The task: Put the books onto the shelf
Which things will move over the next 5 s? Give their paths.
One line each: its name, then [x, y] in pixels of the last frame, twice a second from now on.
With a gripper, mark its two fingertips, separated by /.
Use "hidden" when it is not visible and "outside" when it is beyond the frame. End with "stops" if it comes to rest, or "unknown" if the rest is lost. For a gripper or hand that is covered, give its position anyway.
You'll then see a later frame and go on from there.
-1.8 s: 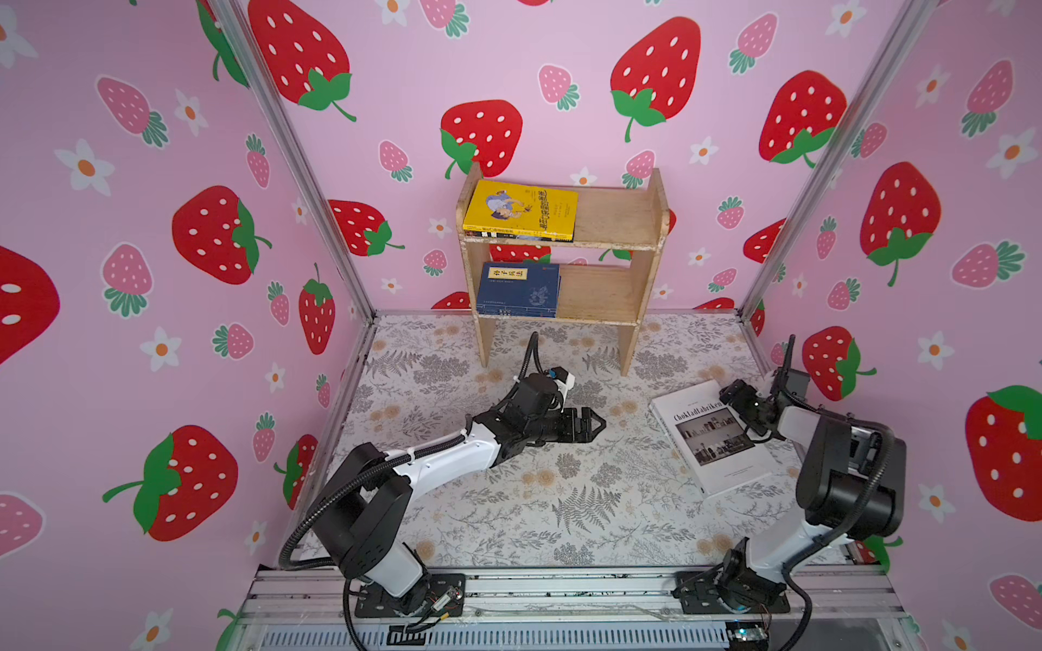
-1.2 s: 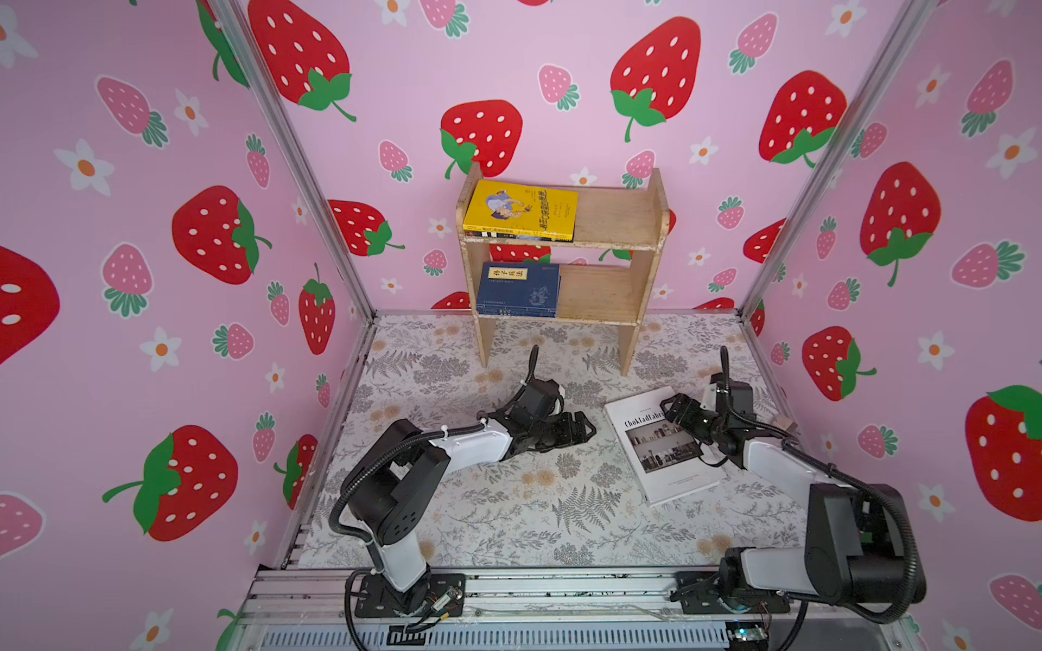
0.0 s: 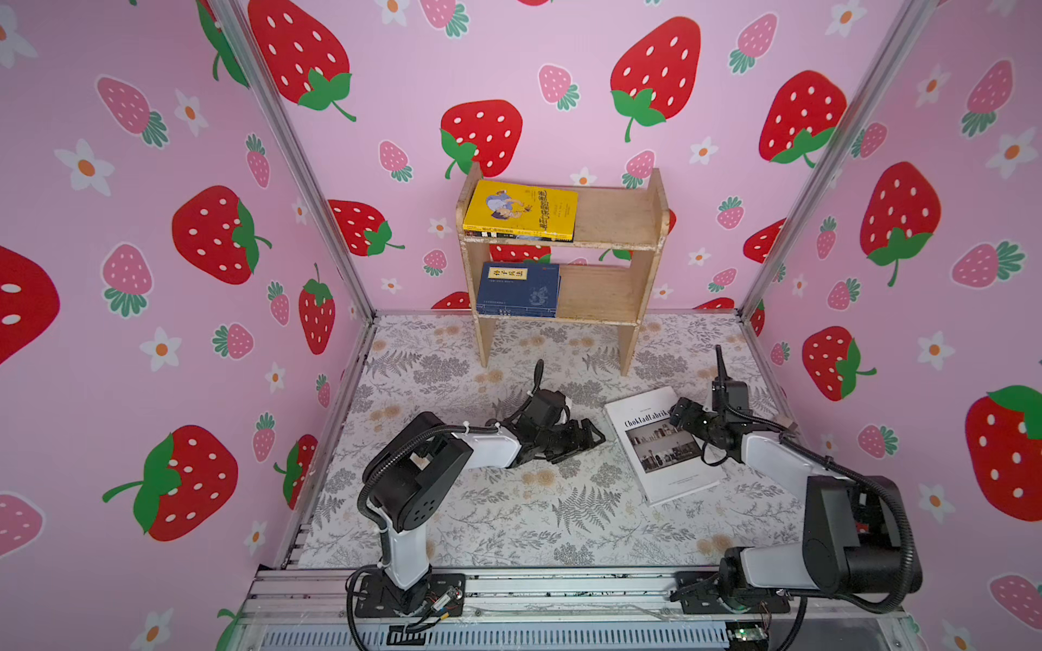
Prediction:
white book with photo cover: [664, 444] [625, 448] [622, 446] [613, 440] [603, 431] [597, 433] [591, 429] [594, 414] [599, 403] [600, 384] [593, 366]
robot's left gripper: [583, 444]/[607, 433] [587, 439]/[609, 427] [580, 441]/[604, 430] [580, 436]/[602, 422] [575, 409]/[594, 394] [564, 418]/[583, 403] [561, 419]/[581, 404] [549, 395]/[567, 385] [549, 408]/[565, 400] [562, 396]/[570, 391] [569, 376]/[570, 379]
robot's right gripper: [670, 411]/[701, 426] [637, 428]/[660, 441] [643, 428]/[668, 441] [623, 429]/[643, 437] [619, 419]/[632, 426] [621, 426]/[628, 430] [622, 421]/[625, 422] [624, 402]/[625, 402] [627, 393]/[627, 393] [632, 366]/[632, 366] [633, 346]/[634, 346]

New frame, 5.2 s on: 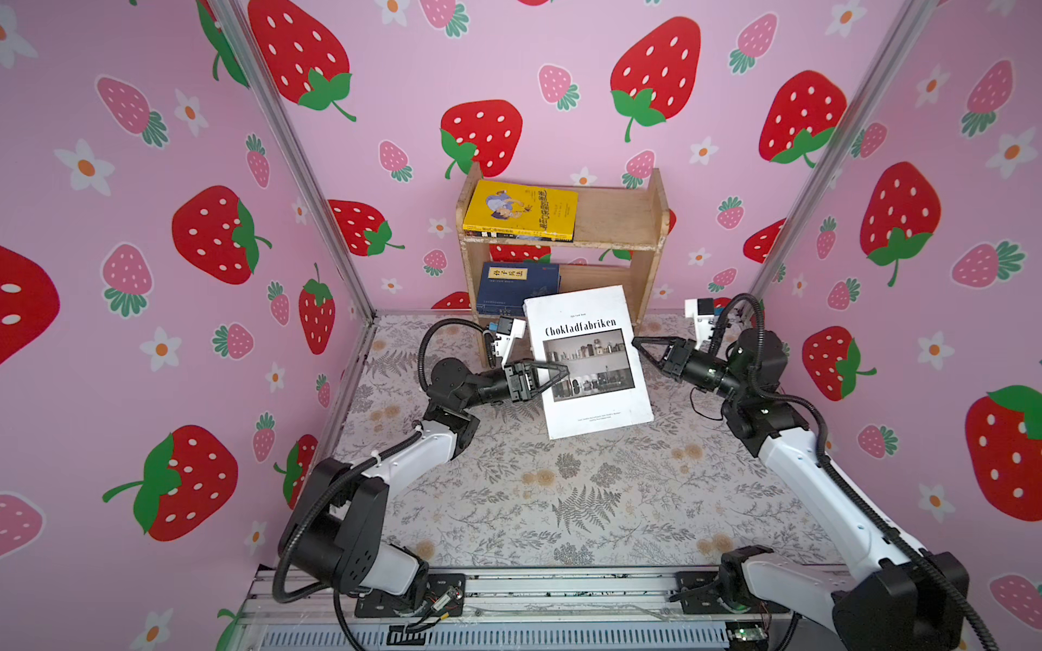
white book with photo cover: [588, 361] [580, 355] [479, 322] [401, 282] [372, 266] [378, 249] [386, 242] stops
robot's left gripper: [567, 371]/[567, 378] [558, 368]/[562, 370] [475, 342]/[484, 338] [404, 309]/[417, 303] [375, 289]/[386, 281] [384, 274]/[394, 267] [393, 270]/[403, 263] [402, 264]/[411, 259] stops
robot's right gripper: [634, 340]/[635, 340] [633, 323]/[635, 327] [615, 231]/[630, 235] [568, 226]/[599, 231] [556, 225]/[585, 233] [543, 234]/[569, 245] [538, 237]/[567, 243] [554, 211]/[588, 219] [542, 229]/[574, 237] [540, 223]/[570, 231] [527, 228]/[556, 235]

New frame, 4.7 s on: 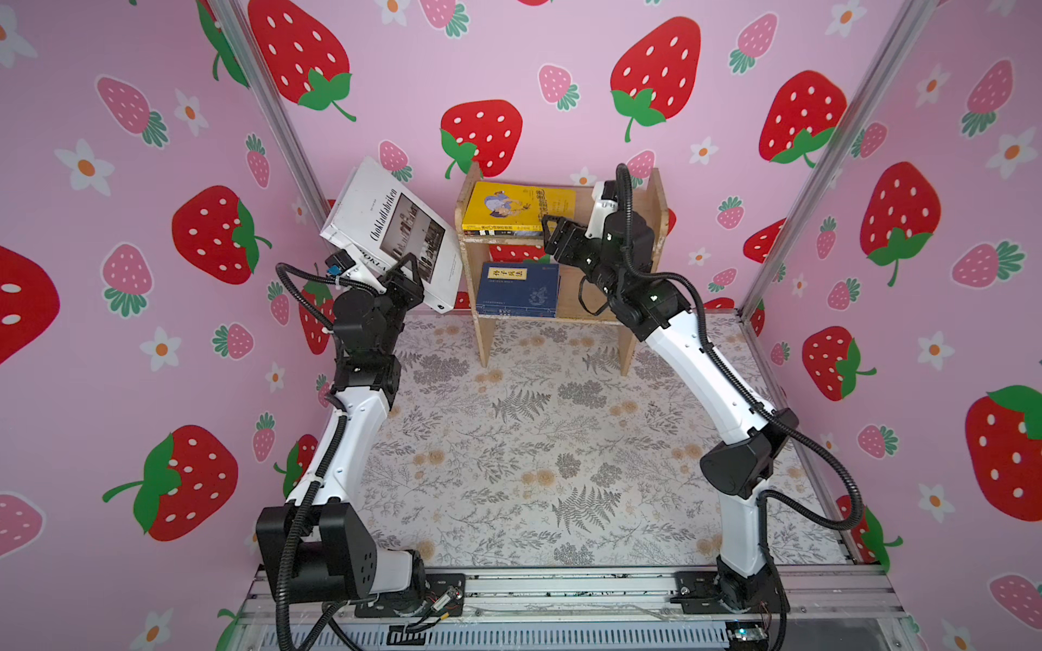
white book with photo cover: [394, 236] [389, 235] [384, 235] [381, 234] [383, 233] [405, 234] [412, 234] [410, 234] [404, 234] [414, 228] [470, 208]
yellow book: [519, 208] [515, 214] [511, 220] [509, 223] [510, 224] [538, 225] [547, 225] [547, 226] [549, 225] [570, 245] [599, 288]
thin black book: [515, 218] [511, 222] [507, 227] [506, 229] [506, 231] [535, 231] [544, 231] [544, 233] [546, 232] hidden hidden
wooden shelf: [562, 265] [556, 268] [550, 270] [547, 272] [547, 272] [574, 273] [583, 273] stops
robot's left gripper: [405, 261]/[415, 256] [395, 261]/[405, 254] [394, 260]/[404, 254] [394, 260]/[404, 254] [396, 260]/[406, 254] [418, 262]/[428, 257] [423, 263]/[433, 259] [422, 265]/[433, 260] [419, 267]/[430, 263] [400, 271]/[413, 267] [431, 232]/[439, 228]
robot's right gripper: [540, 219]/[568, 228] [516, 237]/[546, 243] [504, 264]/[538, 267] [533, 260]/[567, 267] [538, 253]/[557, 268] [534, 254]/[548, 270] [554, 249]/[562, 262] [565, 245]/[570, 255] [569, 249]/[571, 255] [598, 268]/[602, 273] [645, 324]/[649, 327]

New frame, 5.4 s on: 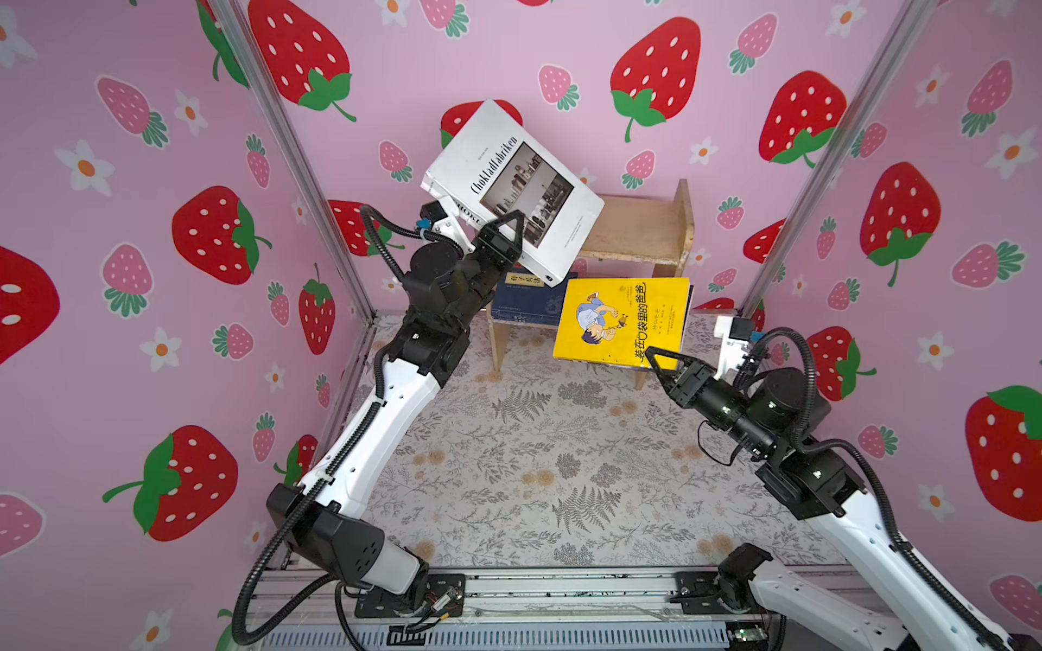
white book with photo cover: [515, 192] [537, 193] [551, 209] stops
yellow book: [622, 322] [645, 323] [659, 322] [666, 321] [663, 318] [656, 306] [645, 273] [645, 261] [645, 249] [638, 240] [620, 233]
robot's left gripper: [515, 221]/[523, 213] [541, 210]/[546, 199] [548, 223]/[555, 200] [538, 233]/[549, 196] [531, 251]/[552, 216] [525, 267]/[548, 234] [526, 261]/[550, 231] [529, 251]/[551, 222] [531, 241]/[550, 212] [515, 249]/[531, 220] [432, 254]/[445, 225]
robot's right gripper: [649, 348]/[654, 350] [671, 351]/[676, 353] [681, 352]/[687, 354] [689, 353]/[694, 354] [687, 351]/[693, 352] [675, 341]/[682, 342] [669, 308]/[673, 308] [661, 290]/[666, 290] [659, 281]/[667, 282] [658, 277]/[667, 277] [642, 274]/[649, 274]

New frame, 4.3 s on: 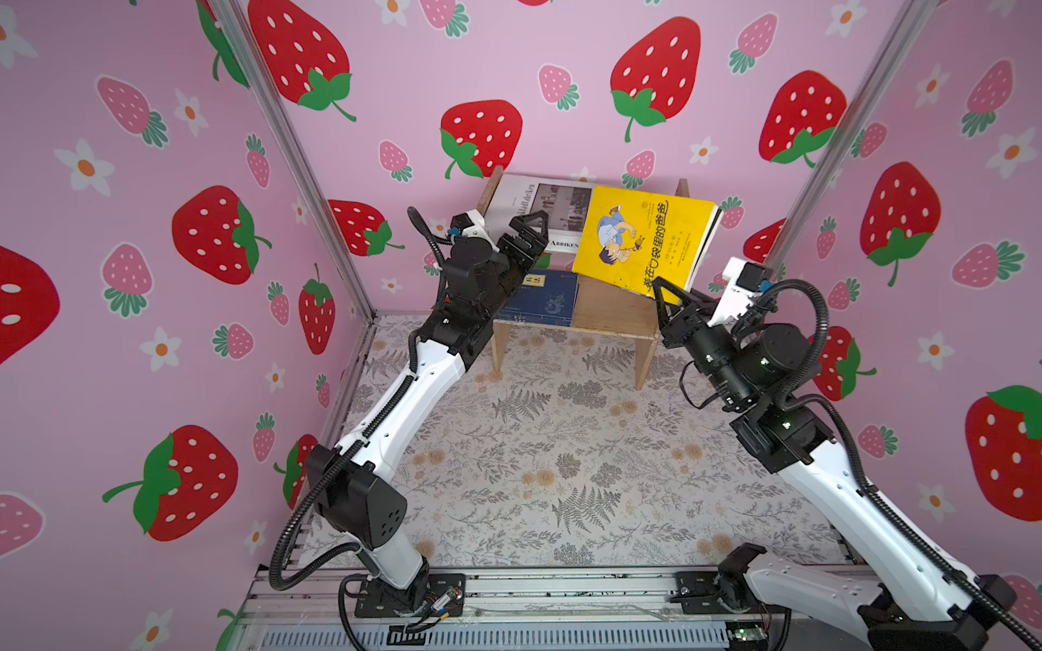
yellow book: [645, 242] [627, 236] [609, 229] [586, 234] [584, 230] [585, 225] [586, 220] [581, 207] [545, 189] [529, 182] [528, 182]
thin black book: hidden hidden hidden hidden hidden hidden [583, 225] [577, 216] [543, 200] [528, 193] [526, 193]
robot's left gripper: [528, 241]/[545, 212] [465, 256]/[479, 227] [461, 260]/[477, 238] [514, 280]/[527, 261] [560, 272]/[574, 254] [560, 259]/[574, 244] [564, 248]/[569, 242] [560, 233]/[566, 227] [530, 208]/[535, 201] [513, 199]/[515, 191] [516, 202]/[517, 193]
robot's right gripper: [659, 278]/[668, 279] [650, 278]/[659, 278] [627, 263]/[632, 265] [609, 265]/[611, 269] [612, 260]/[611, 265] [611, 263]/[609, 269] [614, 260]/[610, 266] [620, 261]/[614, 273] [697, 267]/[691, 277] [697, 273]/[699, 284] [691, 275]/[695, 286]

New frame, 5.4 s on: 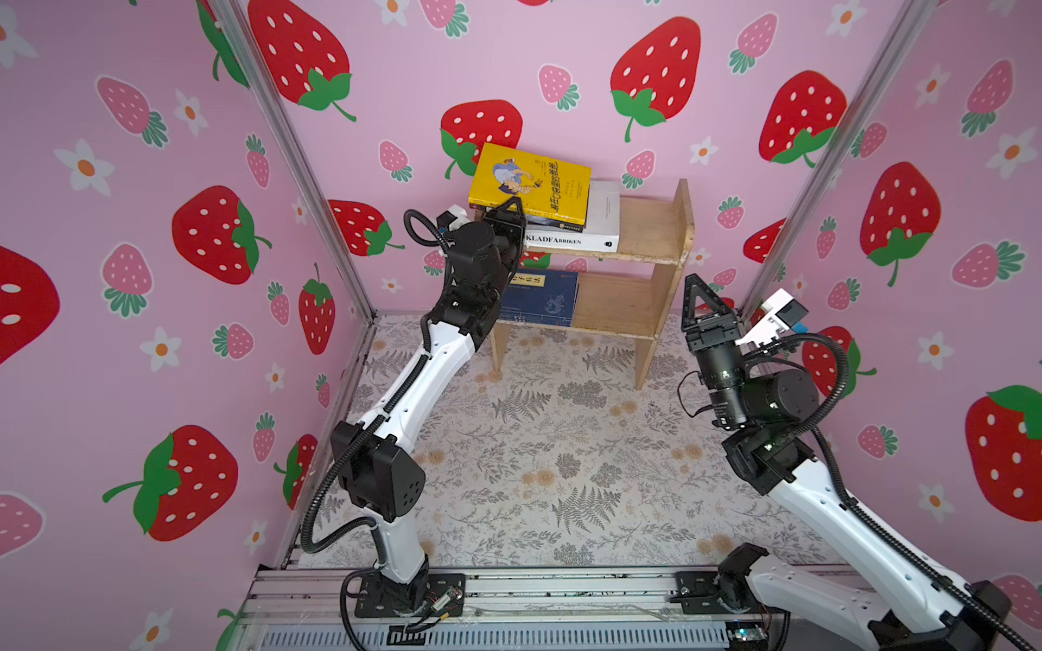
robot's left gripper: [517, 204]/[518, 195] [508, 210]/[508, 185] [446, 197]/[464, 170] [442, 202]/[462, 186] [445, 190]/[461, 178] [465, 196]/[475, 184] [476, 187]/[487, 178] [482, 180]/[492, 171] [466, 194]/[477, 181] [473, 198]/[485, 186] [475, 199]/[485, 185]
robot's right gripper: [690, 276]/[693, 288] [683, 278]/[686, 290] [672, 280]/[678, 292] [675, 274]/[707, 282] [681, 292]/[721, 300] [688, 295]/[726, 306] [700, 302]/[736, 315] [713, 305]/[748, 321] [684, 282]/[718, 290] [640, 224]/[670, 227] [607, 196]/[635, 198]

